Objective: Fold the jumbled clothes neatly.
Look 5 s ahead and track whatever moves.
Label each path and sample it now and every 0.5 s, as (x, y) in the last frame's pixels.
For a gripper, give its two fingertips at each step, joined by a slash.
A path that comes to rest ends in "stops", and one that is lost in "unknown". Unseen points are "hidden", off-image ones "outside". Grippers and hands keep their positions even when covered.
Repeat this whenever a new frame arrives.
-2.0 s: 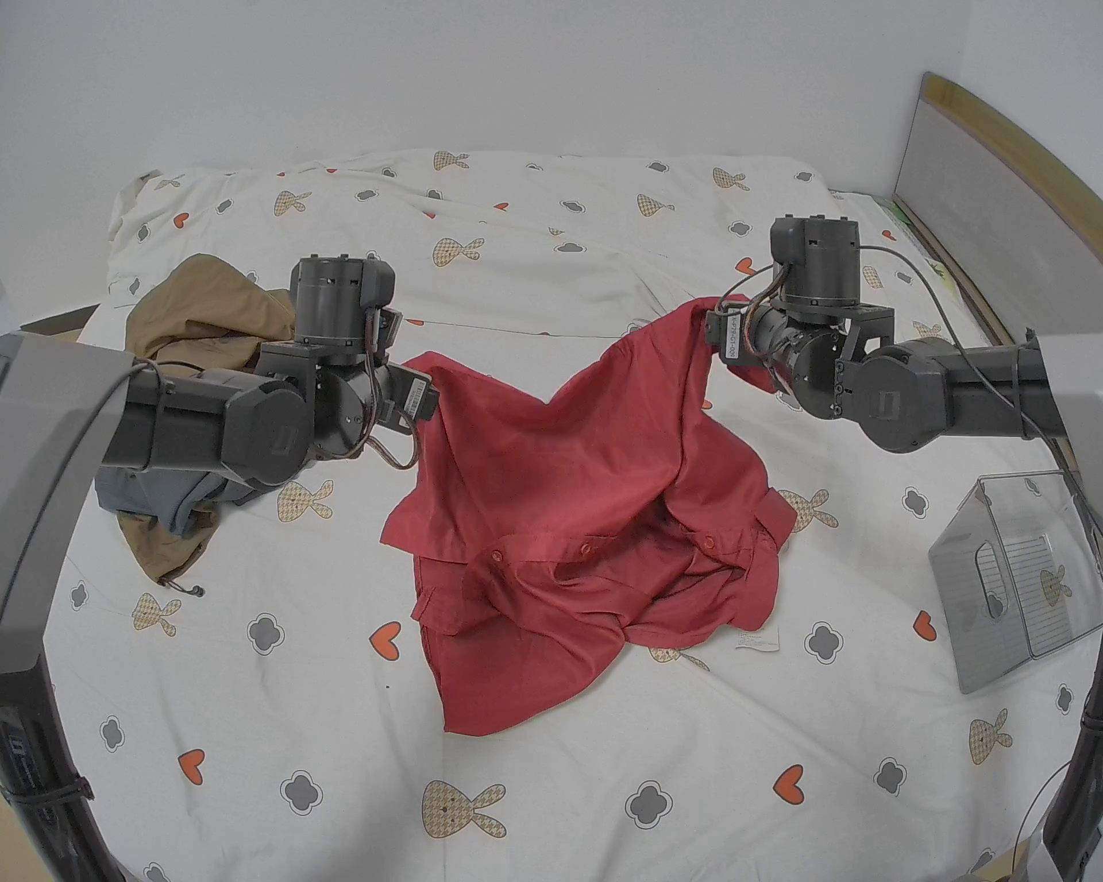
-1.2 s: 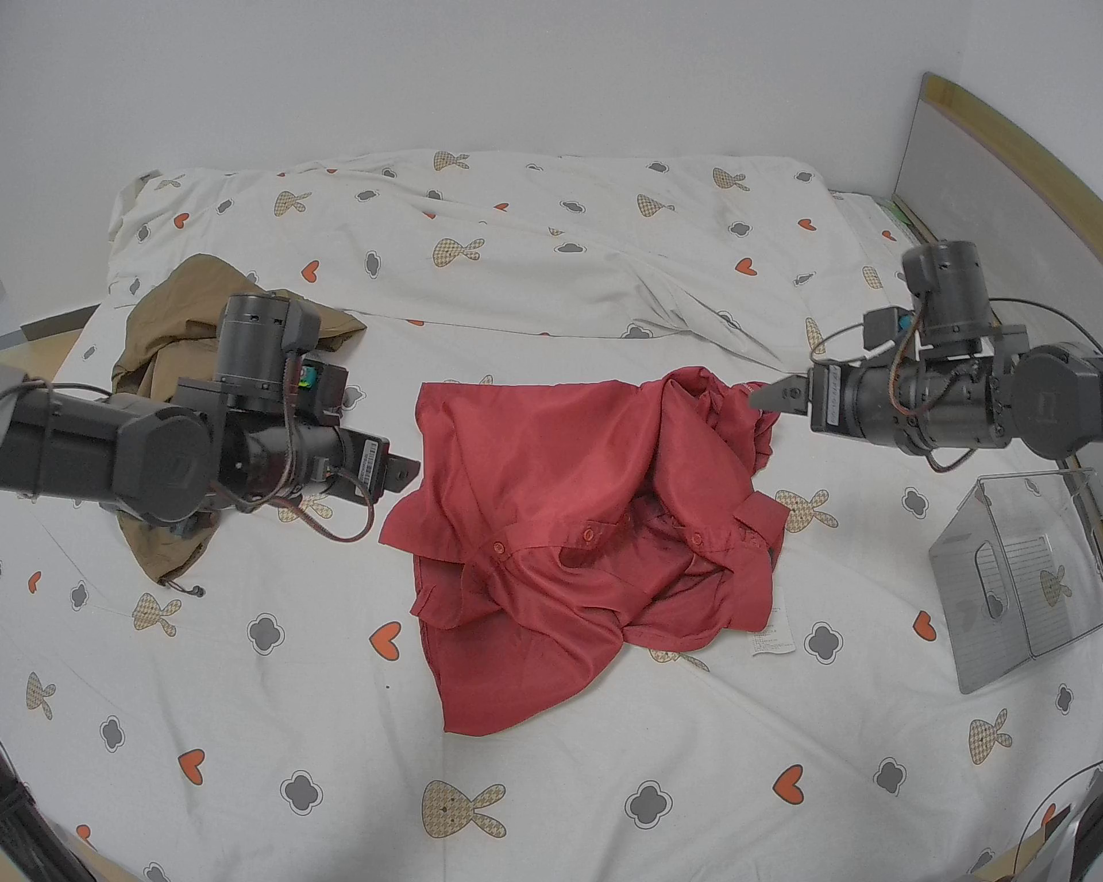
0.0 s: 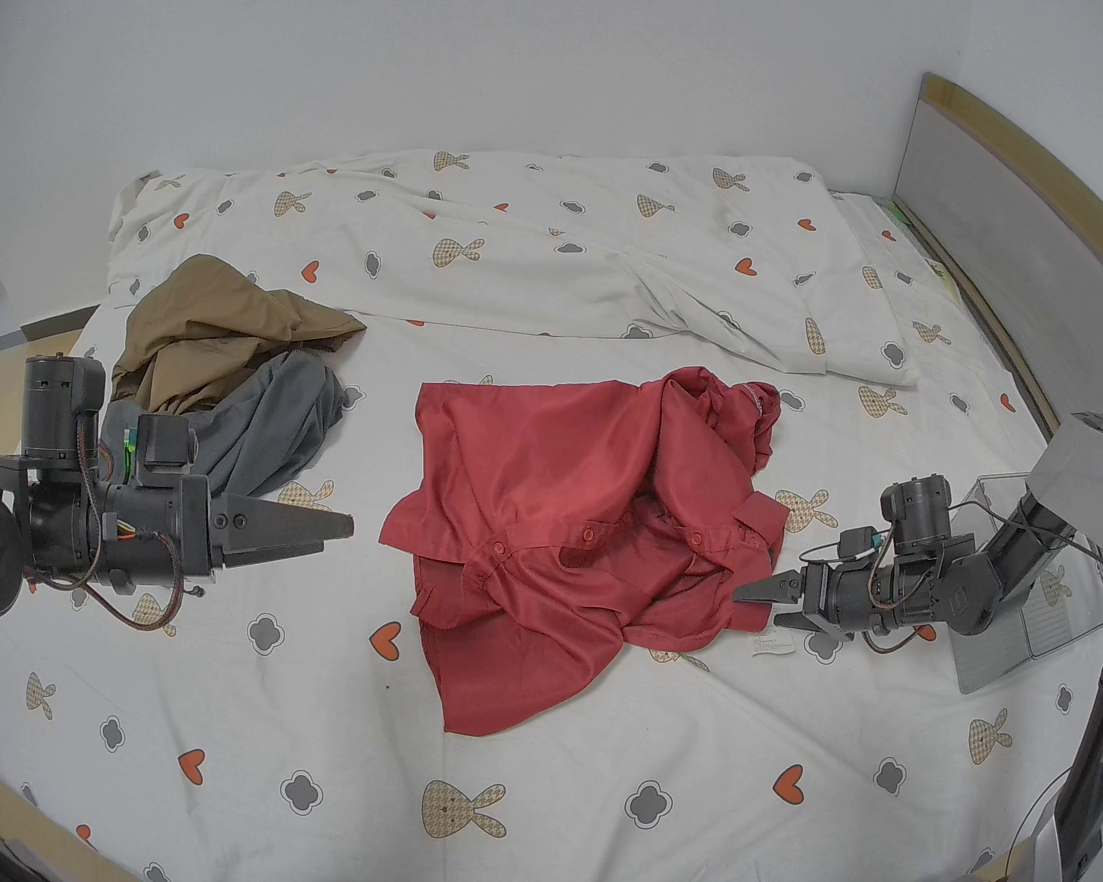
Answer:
red button-up shirt: (579, 531) (579, 531) (580, 531) (590, 539) (620, 557) (639, 569) (637, 577) (634, 584) (634, 584) (634, 582) (632, 569)
robot's left gripper: (323, 537)/(348, 518) (323, 534)/(347, 518) (323, 535)/(346, 519) (322, 534)/(346, 518) (322, 532)/(345, 515) (324, 534)/(348, 517) (340, 573)/(404, 571) (420, 688)/(490, 700) (445, 708)/(513, 720) (480, 712)/(483, 713) (405, 590)/(407, 589)
robot's right gripper: (736, 587)/(778, 614) (711, 597)/(754, 621) (717, 599)/(731, 608) (755, 595)/(759, 598) (844, 626)/(849, 627) (881, 609)/(887, 609) (900, 632)/(944, 630) (924, 659)/(960, 649) (931, 655)/(957, 646) (934, 654)/(957, 646) (910, 677)/(936, 668)

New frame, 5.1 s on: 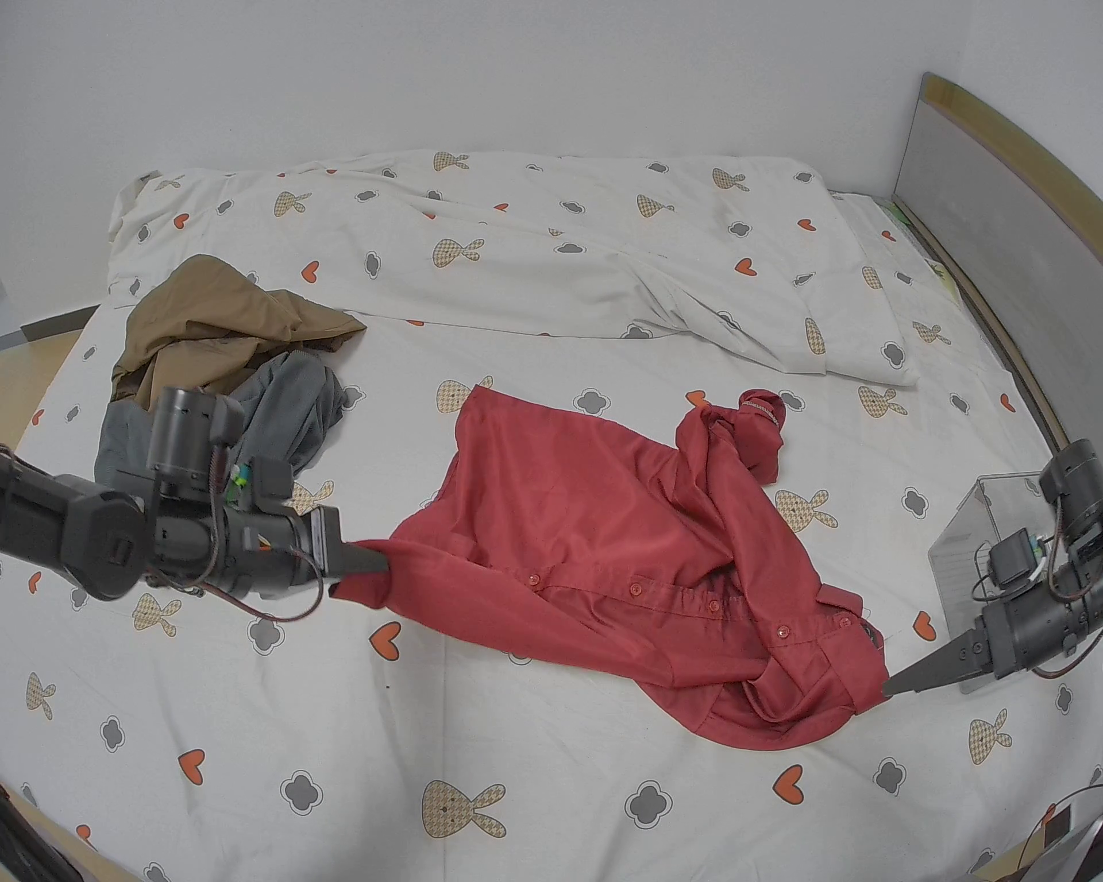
red button-up shirt: (631, 565) (624, 551) (617, 546) (617, 548) (616, 548) (615, 548) (615, 546) (621, 539) (638, 530) (655, 523) (650, 525)
robot's left gripper: (386, 560)/(390, 559) (338, 454)/(341, 452) (332, 431)/(334, 429) (339, 435)/(341, 433) (340, 435)/(343, 433) (342, 438)/(345, 436) (342, 439)/(345, 437) (339, 437)/(342, 435) (318, 419)/(321, 417) (285, 394)/(287, 392) (283, 373)/(286, 370)
robot's right gripper: (890, 686)/(920, 683) (792, 724)/(864, 715) (788, 770)/(871, 737) (770, 758)/(847, 740) (744, 719)/(811, 717) (764, 725)/(829, 726) (777, 723)/(799, 726) (833, 703)/(836, 704) (916, 590)/(919, 593) (979, 517)/(981, 521) (992, 503)/(994, 507)

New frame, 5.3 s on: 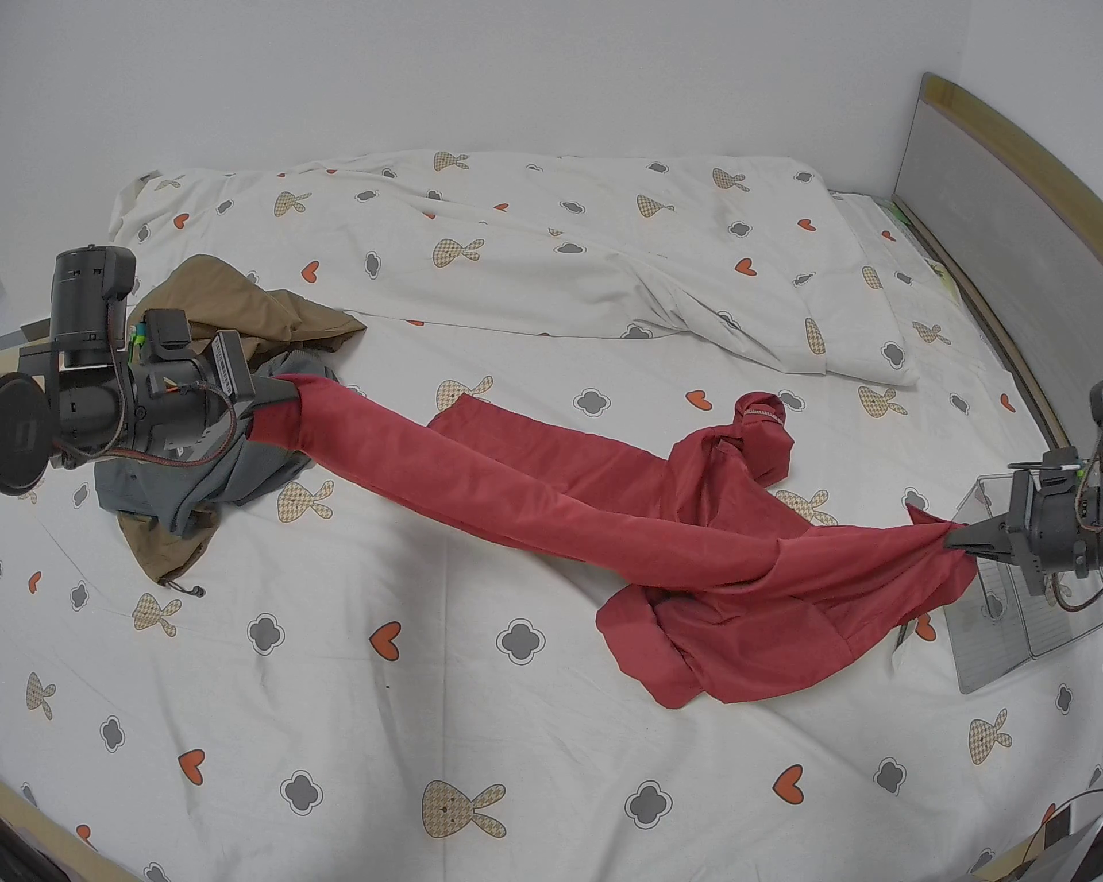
red button-up shirt: (646, 527) (620, 527) (619, 528) (617, 530) (615, 531) (626, 546) (619, 595) (599, 627) (586, 645) stops
robot's left gripper: (296, 391)/(299, 389) (308, 411)/(311, 409) (313, 427)/(315, 425) (313, 430)/(316, 428) (314, 432)/(316, 430) (299, 476)/(302, 474) (261, 575)/(264, 574) (252, 675)/(255, 674) (224, 734)/(296, 726) (222, 689)/(296, 682) (225, 533)/(297, 506)
robot's right gripper: (952, 536)/(953, 540) (869, 515)/(897, 547) (823, 612)/(869, 647) (780, 589)/(826, 628) (809, 603)/(812, 606) (911, 580)/(914, 585) (972, 615)/(974, 619) (974, 720)/(976, 722) (947, 781)/(997, 779) (937, 850)/(983, 789) outside/(909, 868)

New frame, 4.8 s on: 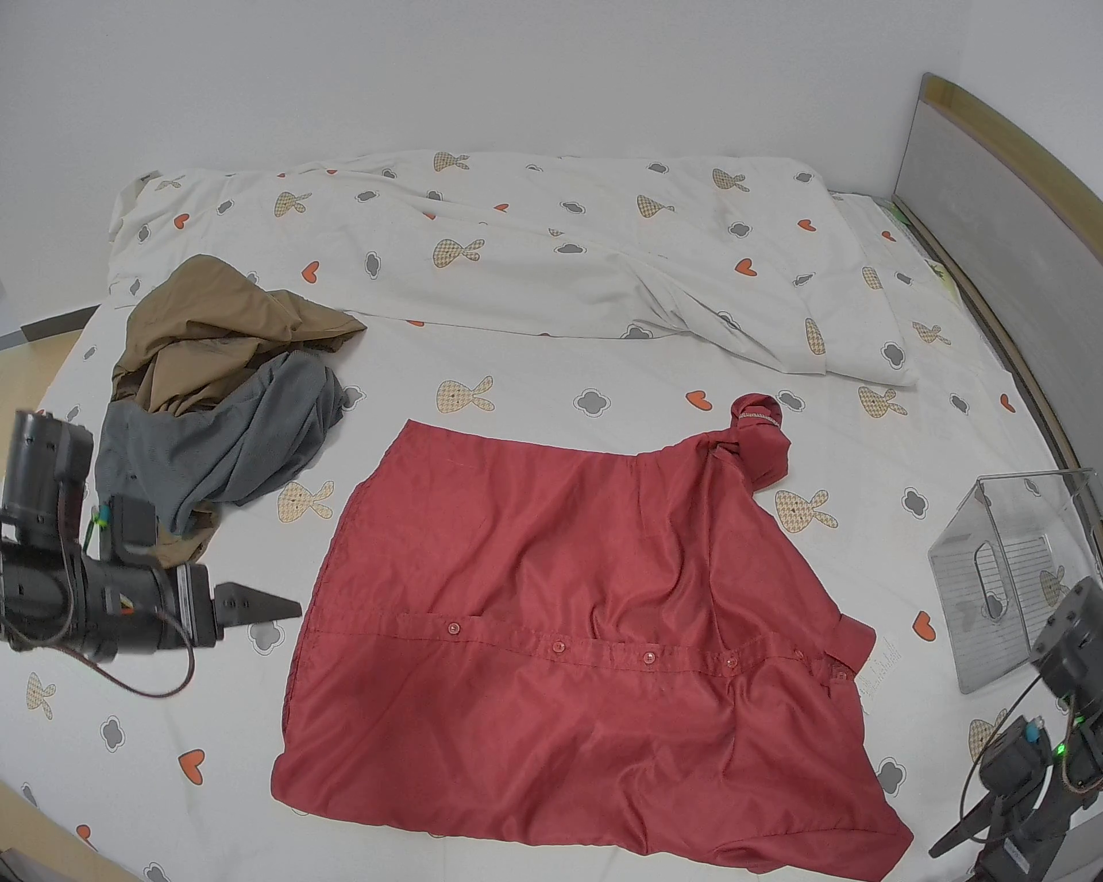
robot's left gripper: (227, 616)/(301, 603) (225, 483)/(296, 444) (230, 471)/(301, 429) (224, 468)/(295, 425) stops
robot's right gripper: outside/(935, 848) outside outside outside outside/(838, 823) outside/(830, 823) outside/(811, 824) (780, 879)/(795, 858) outside outside outside

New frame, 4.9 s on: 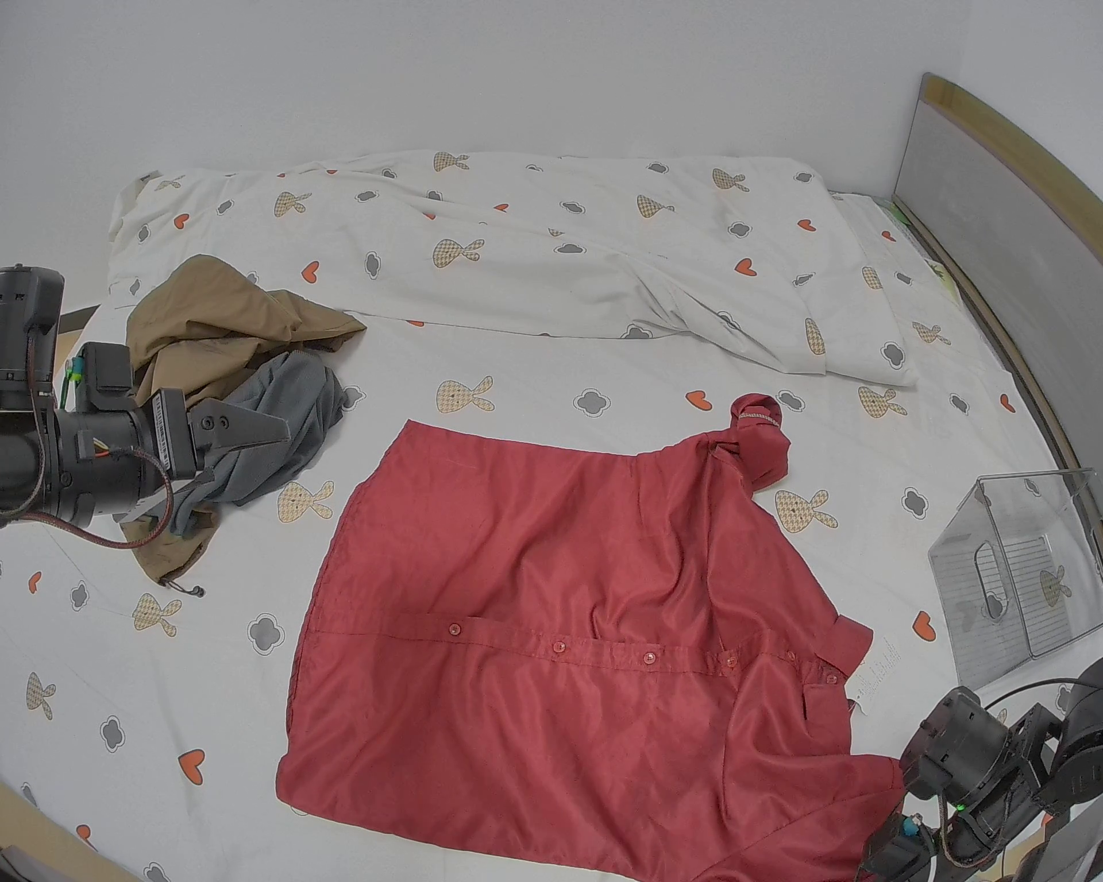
robot's left gripper: (218, 469)/(288, 426) (218, 471)/(288, 428) (219, 472)/(289, 430) (218, 472)/(288, 429) (217, 471)/(287, 429) (217, 470)/(287, 428) (215, 468)/(285, 425) (216, 469)/(286, 426) (219, 466)/(288, 424) (282, 459)/(336, 421) (322, 467)/(363, 445)
robot's right gripper: outside outside/(840, 837) (823, 663)/(883, 625) (820, 666)/(881, 642) (792, 647)/(851, 650) (828, 624)/(831, 625) (877, 559)/(881, 559) (884, 555)/(890, 556) (862, 529)/(923, 535) (844, 484)/(890, 511) (851, 492)/(895, 519)

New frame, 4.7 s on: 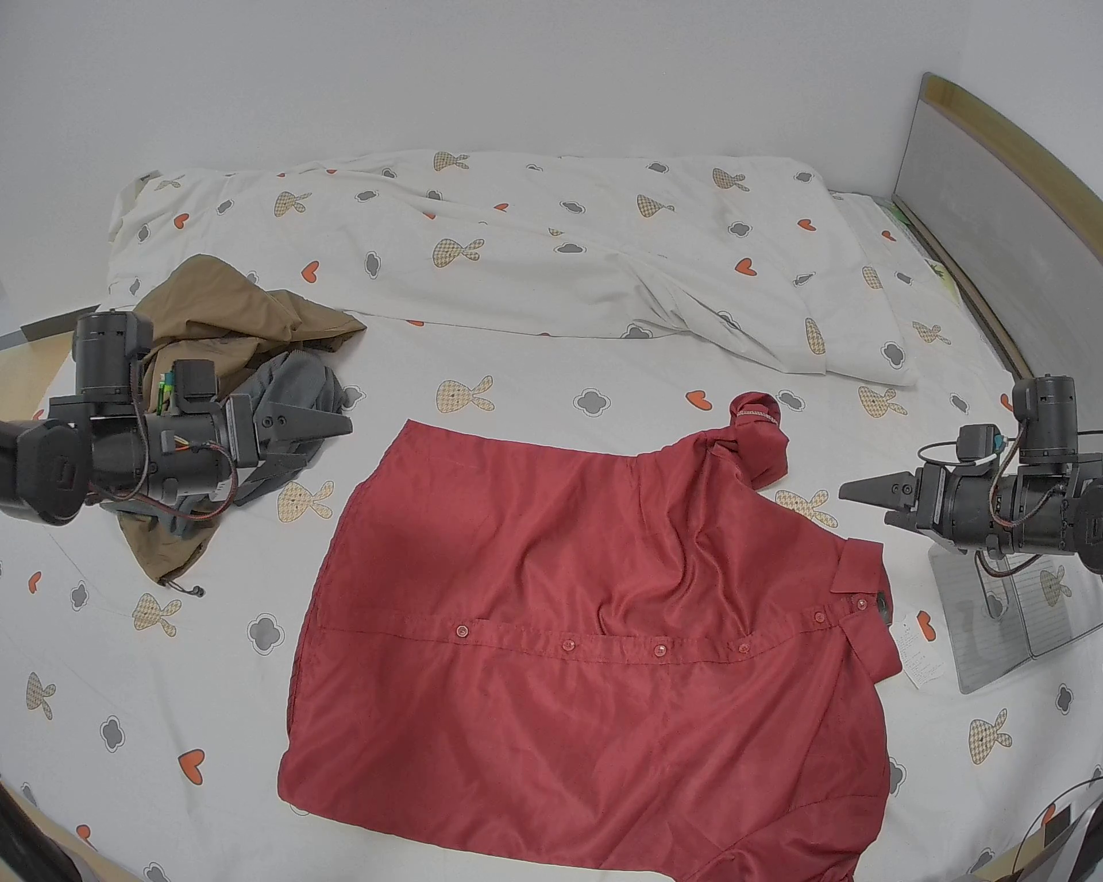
red button-up shirt: (598, 653) (598, 653) (598, 653) (598, 653) (596, 652) (592, 649) (587, 647) (577, 645) stops
robot's left gripper: (307, 457)/(349, 422) (334, 468)/(373, 450) (362, 501)/(401, 489) (347, 494)/(385, 481) (361, 499)/(400, 487) (378, 491)/(381, 490) (336, 482)/(337, 481) (314, 485)/(315, 484) (299, 498)/(329, 485) (268, 533)/(312, 512) (253, 657)/(301, 657)
robot's right gripper: (845, 485)/(890, 513) (857, 497)/(900, 524) (866, 500)/(908, 527) (867, 499)/(909, 525) (867, 497)/(909, 524) (867, 497)/(909, 523) (866, 497)/(908, 524) (866, 499)/(908, 525) (865, 492)/(908, 519) (805, 453)/(868, 477) (768, 476)/(835, 495)

